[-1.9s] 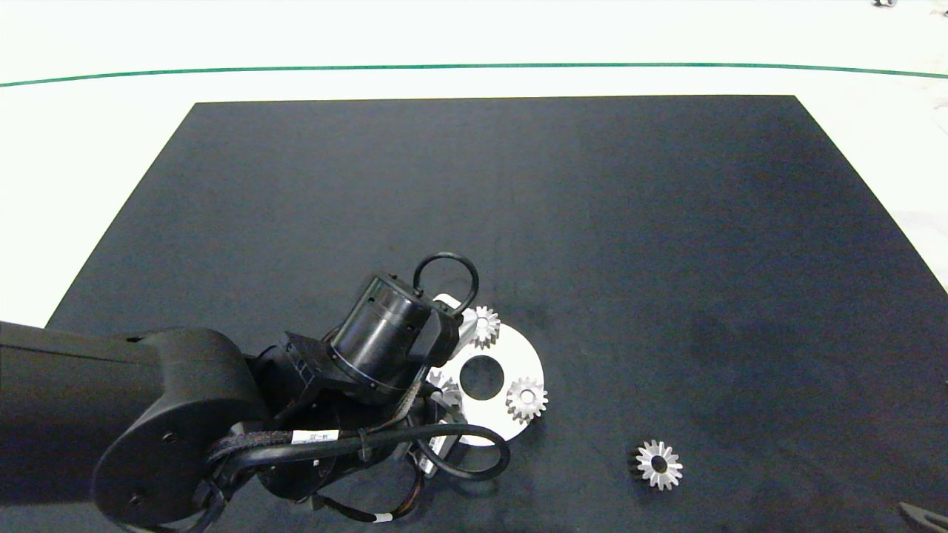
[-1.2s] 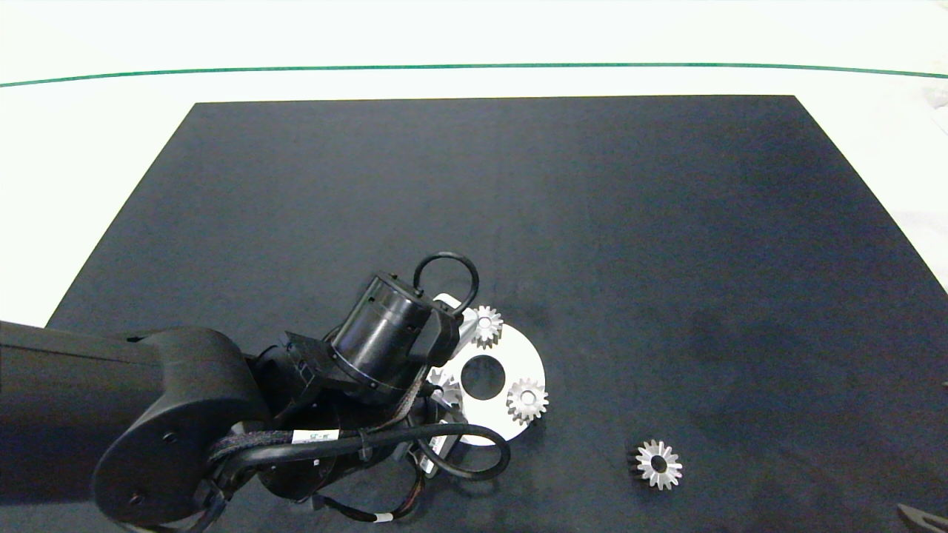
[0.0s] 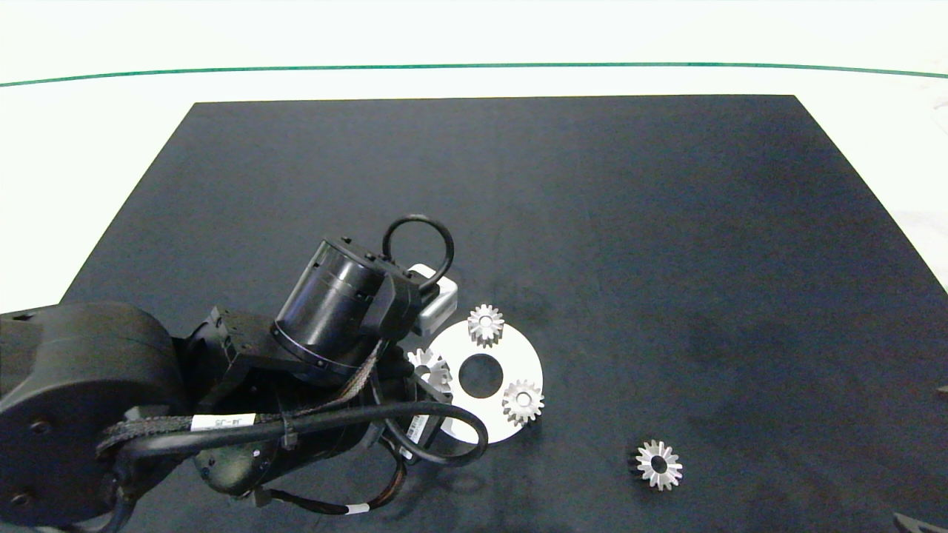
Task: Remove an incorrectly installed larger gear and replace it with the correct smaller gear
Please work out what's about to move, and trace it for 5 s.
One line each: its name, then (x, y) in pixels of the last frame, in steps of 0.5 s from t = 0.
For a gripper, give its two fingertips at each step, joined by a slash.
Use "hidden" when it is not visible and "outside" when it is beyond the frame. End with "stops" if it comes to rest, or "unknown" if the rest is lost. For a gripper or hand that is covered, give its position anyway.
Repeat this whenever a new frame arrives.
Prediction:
larger silver gear: (427, 372) (393, 338) (383, 335) (375, 335) stops
robot's left gripper: (413, 374)/(442, 398) (383, 342)/(413, 361) (361, 330)/(391, 346) (341, 322)/(411, 360) (306, 292)/(384, 328) (90, 211)/(212, 241) outside/(80, 208) outside/(11, 193) outside outside outside
robot's right gripper: (910, 511)/outside (906, 517)/outside (903, 521)/(945, 398) (903, 521)/(945, 398) (901, 526)/(942, 401) outside/(885, 417) (725, 501)/(754, 386) (659, 497)/(687, 389) (650, 507)/(677, 402) (649, 506)/(675, 409) (634, 493)/(656, 416)

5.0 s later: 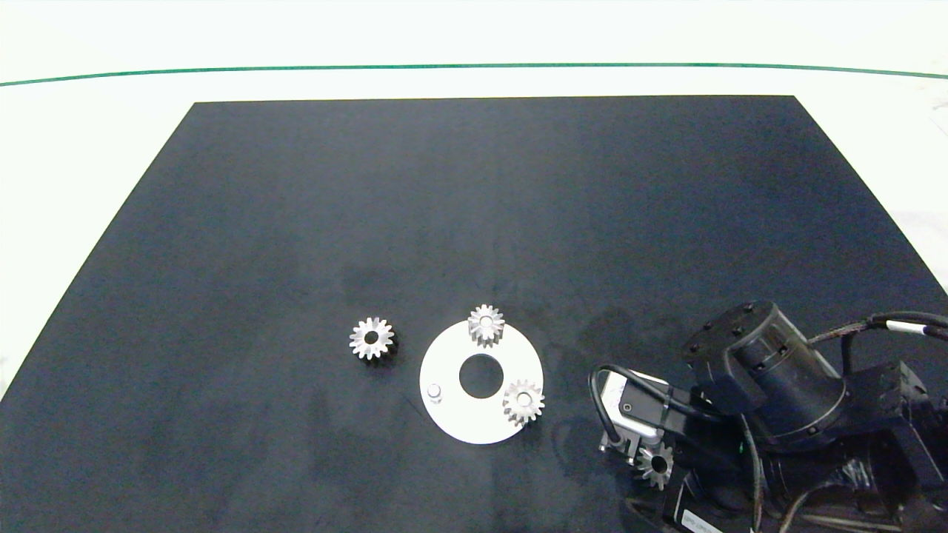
smaller silver gear: (659, 465) (659, 465) (659, 465) (653, 461) (644, 458) (600, 437) (527, 400) (481, 353) (455, 362) (441, 372) (436, 376)
robot's right gripper: (634, 493)/(656, 416) (642, 493)/(659, 429) (656, 482)/(669, 436) (648, 468)/(658, 437) (642, 462)/(650, 441) (596, 446)/(605, 422) (521, 406)/(532, 383) (476, 361)/(488, 339) (453, 377)/(464, 354) (435, 383)/(446, 362) (427, 391)/(438, 370)

